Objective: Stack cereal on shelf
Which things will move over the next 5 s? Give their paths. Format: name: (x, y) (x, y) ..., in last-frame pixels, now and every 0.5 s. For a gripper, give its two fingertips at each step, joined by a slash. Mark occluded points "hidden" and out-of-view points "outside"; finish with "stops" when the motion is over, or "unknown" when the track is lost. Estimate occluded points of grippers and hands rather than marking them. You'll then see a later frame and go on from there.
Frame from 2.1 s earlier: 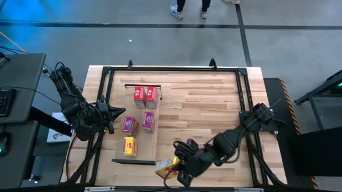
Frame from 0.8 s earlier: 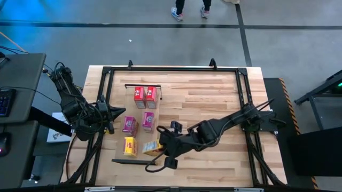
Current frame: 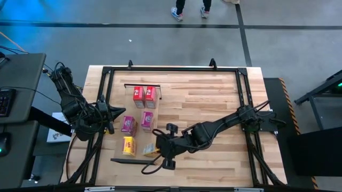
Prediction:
yellow cereal box: (152, 150) (150, 150) (150, 148) (149, 147) (149, 146) (146, 146) (143, 147) (141, 147) (139, 148) stops
robot's right gripper: (158, 150)/(159, 145) (156, 150)/(156, 144) (154, 151)/(154, 143) (146, 151)/(147, 142) (143, 151)/(142, 142) (138, 149)/(138, 142) (139, 150)/(138, 144) (138, 151)/(137, 141) (147, 153)/(146, 143) (157, 167)/(156, 165) (146, 162)/(146, 162)

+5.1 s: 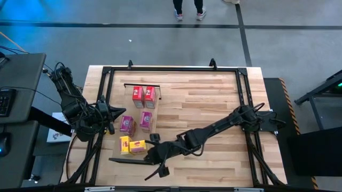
robot's left gripper: (126, 109)/(126, 109) (126, 109)/(126, 109) (126, 109)/(126, 109) (126, 109)/(126, 109) (126, 112)/(126, 112) (120, 102)/(120, 102) (119, 118)/(119, 118) (118, 116)/(118, 116) (122, 121)/(122, 121) (125, 119)/(125, 119) (124, 119)/(124, 119)
robot's right gripper: (145, 159)/(145, 159) (146, 149)/(146, 149) (148, 145)/(148, 145) (147, 140)/(147, 140) (152, 138)/(152, 138) (161, 138)/(161, 138) (163, 137)/(163, 137) (163, 138)/(163, 138) (165, 140)/(165, 140) stops

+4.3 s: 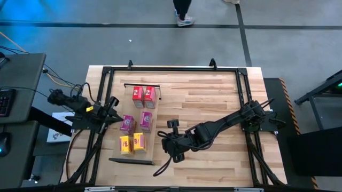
robot's left gripper: (124, 121)/(124, 121) (124, 118)/(124, 118) (126, 106)/(126, 106) (129, 107)/(129, 107) (135, 110)/(135, 110) stops
robot's right gripper: (165, 140)/(165, 140) (165, 142)/(165, 142) (165, 142)/(165, 142) (165, 142)/(165, 142) (165, 144)/(165, 144) (165, 144)/(165, 144) (175, 141)/(175, 141) (194, 132)/(194, 132) (206, 114)/(206, 114) (206, 108)/(206, 108) (213, 109)/(213, 109)

